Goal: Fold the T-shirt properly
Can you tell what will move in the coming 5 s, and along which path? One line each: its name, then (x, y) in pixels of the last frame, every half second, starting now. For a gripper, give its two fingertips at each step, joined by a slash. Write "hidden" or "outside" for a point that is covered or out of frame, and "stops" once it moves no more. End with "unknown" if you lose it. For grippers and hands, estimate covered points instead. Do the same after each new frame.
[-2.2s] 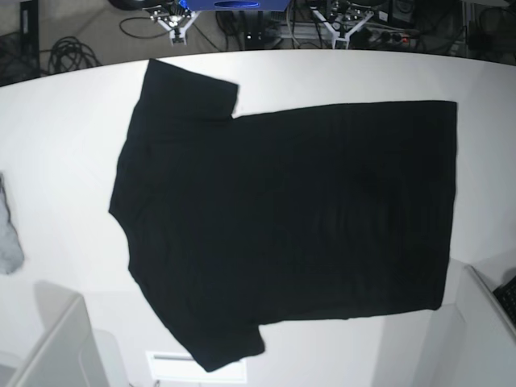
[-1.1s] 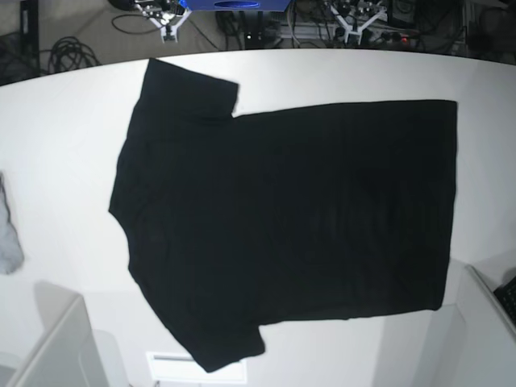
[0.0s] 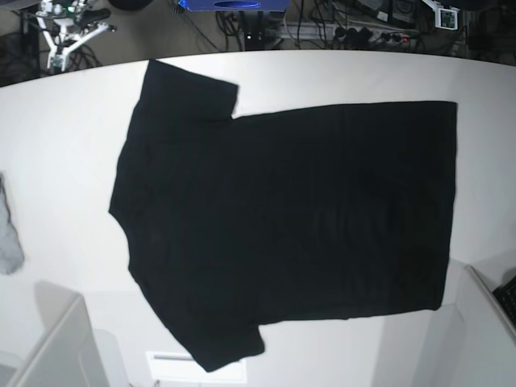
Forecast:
robot's left gripper: (434, 30)/(434, 30) (439, 86)/(439, 86) (444, 106)/(437, 107) (463, 116)/(425, 116) (488, 102)/(454, 104) (488, 103)/(454, 105) (475, 101)/(442, 104) (469, 103)/(440, 111) (443, 123)/(418, 130) (431, 122)/(429, 123) (429, 102)/(429, 102)
robot's right gripper: (75, 41)/(75, 41) (83, 111)/(82, 111) (110, 114)/(91, 110) (122, 113)/(103, 106) (138, 115)/(120, 108) (158, 112)/(141, 107) (156, 110)/(145, 107) (152, 103)/(152, 103) (152, 103)/(152, 102) (150, 98)/(150, 98) (148, 86)/(148, 86)

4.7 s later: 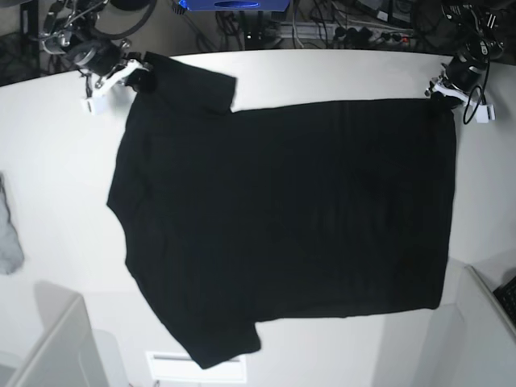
black T-shirt: (274, 207) (276, 197) (278, 198) (281, 205) (284, 213) (288, 222) (290, 225) (289, 229) stops
robot's left gripper: (430, 119)/(430, 119) (429, 97)/(428, 97) (432, 111)/(432, 111) (433, 124)/(433, 124) (438, 142)/(438, 142) (449, 146)/(448, 146) (453, 153)/(453, 153) (449, 178)/(449, 178) (451, 188)/(451, 188) (443, 196)/(443, 196) (447, 191)/(439, 195)
robot's right gripper: (147, 96)/(147, 96) (145, 89)/(145, 89) (141, 109)/(141, 109) (139, 142)/(139, 142) (137, 165)/(137, 165) (150, 182)/(150, 182) (158, 201)/(158, 201) (166, 214)/(166, 214) (188, 234)/(188, 234) (182, 238)/(182, 238) (185, 241)/(178, 239)

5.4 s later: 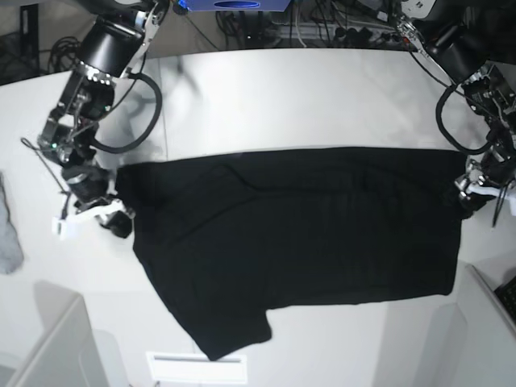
black T-shirt: (288, 232) (288, 232) (288, 232) (290, 230) (290, 224) (284, 196) (284, 169) (285, 158) (286, 153) stops
robot's left gripper: (479, 204)/(458, 219) (484, 141)/(466, 159) (468, 152)/(455, 171) (449, 165)/(446, 170) (456, 153)/(456, 154) (458, 118)/(457, 119) (457, 97)/(456, 97) (458, 89)/(457, 89) (470, 82)/(456, 89) outside/(499, 136) outside/(488, 186)
robot's right gripper: (125, 240)/(115, 233) (125, 189)/(113, 172) (127, 184)/(118, 166) (131, 190)/(122, 173) (124, 174)/(123, 173) (100, 143)/(99, 141) (102, 115)/(101, 114) (101, 100)/(100, 99) (104, 104)/(95, 90) (78, 170)/(67, 157) (119, 235)/(106, 223)

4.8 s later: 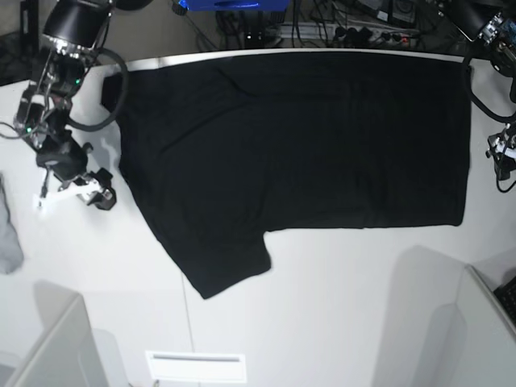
robot's left gripper: outside/(498, 178) (514, 178)/(486, 184) outside/(506, 173) outside/(499, 163) outside/(494, 200) (487, 219)/(462, 226) (471, 221)/(448, 231) (463, 222)/(452, 227) (455, 223)/(454, 224) (464, 231)/(463, 231) (466, 219)/(465, 219)
robot's right gripper: (105, 211)/(93, 199) (149, 272)/(135, 264) (168, 271)/(148, 263) (187, 268)/(174, 265) (181, 263)/(180, 263) (181, 263)/(180, 263) (181, 263)/(180, 263) (180, 263)/(180, 263) (175, 262)/(174, 262) (169, 268)/(168, 267) (162, 261)/(161, 261)

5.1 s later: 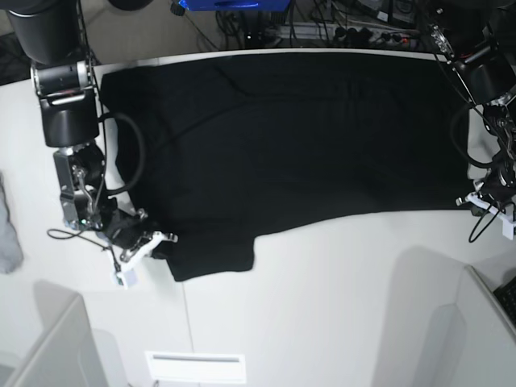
black T-shirt: (280, 148) (280, 143) (281, 136) (282, 129) (283, 122) (284, 114) (286, 111) stops
robot's left gripper: (472, 216)/(471, 216) (477, 202)/(476, 203) (483, 189)/(482, 189) (480, 182)/(479, 182) (478, 169)/(477, 169) (478, 158)/(477, 158) (483, 144)/(482, 144) (482, 133)/(480, 132) (480, 124)/(479, 124) (500, 121)/(467, 119) (474, 116)/(473, 116)
robot's right gripper: (165, 260)/(164, 260) (144, 258)/(143, 257) (139, 239)/(139, 239) (133, 227)/(132, 227) (137, 199)/(136, 199) (127, 170)/(126, 169) (132, 146)/(131, 146) (136, 124)/(135, 124) (138, 120)/(137, 120) (133, 130)/(122, 128) (142, 149)/(141, 149)

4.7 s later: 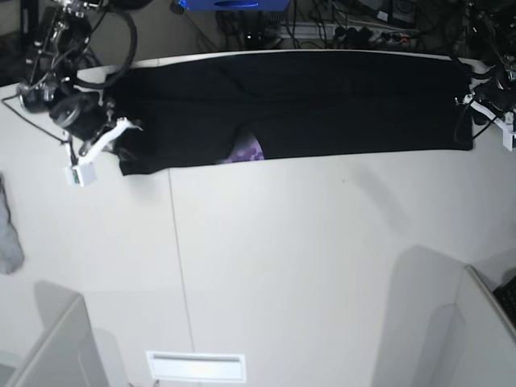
black T-shirt: (289, 108) (288, 113) (283, 146) (282, 166) (282, 166) (282, 166) (282, 166) (291, 164) (292, 164) (273, 165) (259, 166)
robot's left gripper: (487, 122)/(475, 123) (461, 108)/(461, 108) (452, 152)/(452, 152) (457, 181)/(457, 181) (491, 166)/(491, 166) (474, 154)/(448, 170) (440, 170)/(432, 174) (448, 169)/(446, 170) (455, 182)/(453, 183) (389, 184)/(387, 184) (334, 183)/(332, 183)
robot's right gripper: (134, 161)/(134, 161) (143, 139)/(142, 139) (127, 172)/(127, 172) (118, 213)/(117, 213) (127, 192)/(127, 192) (130, 178)/(130, 178) (131, 173)/(131, 173) (140, 168)/(140, 168) (140, 169)/(140, 169) (143, 166)/(143, 166) (143, 165)/(143, 165)

